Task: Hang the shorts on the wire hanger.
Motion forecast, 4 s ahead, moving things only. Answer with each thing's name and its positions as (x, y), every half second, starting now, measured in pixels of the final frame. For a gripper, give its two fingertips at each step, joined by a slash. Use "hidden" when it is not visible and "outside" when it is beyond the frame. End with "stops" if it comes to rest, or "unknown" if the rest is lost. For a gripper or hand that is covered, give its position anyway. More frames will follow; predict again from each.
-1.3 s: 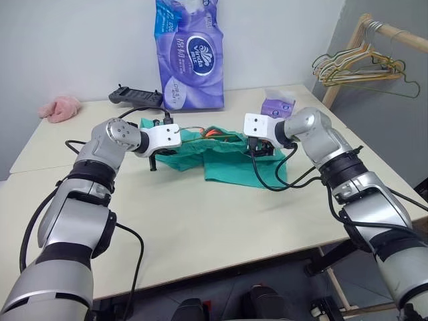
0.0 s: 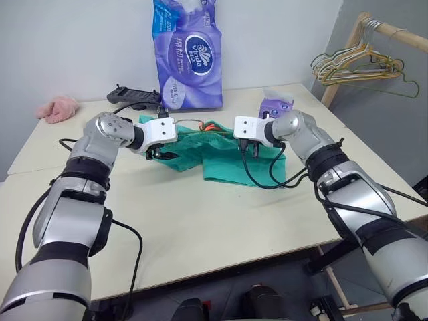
green shorts: (217, 152) (264, 153) (324, 155) (391, 166) (404, 190) (408, 199) (401, 201) (403, 210) (411, 221)
left gripper: (180, 156)/(174, 137) (211, 162)/(202, 136) (255, 169)/(243, 141) (315, 173)/(299, 141) (344, 156)/(324, 125) (358, 150)/(337, 118) (359, 154)/(339, 122) (288, 159)/(261, 141) (194, 162)/(158, 162)
right gripper: (223, 138)/(224, 134) outside outside outside outside outside outside outside (266, 151)/(298, 142)

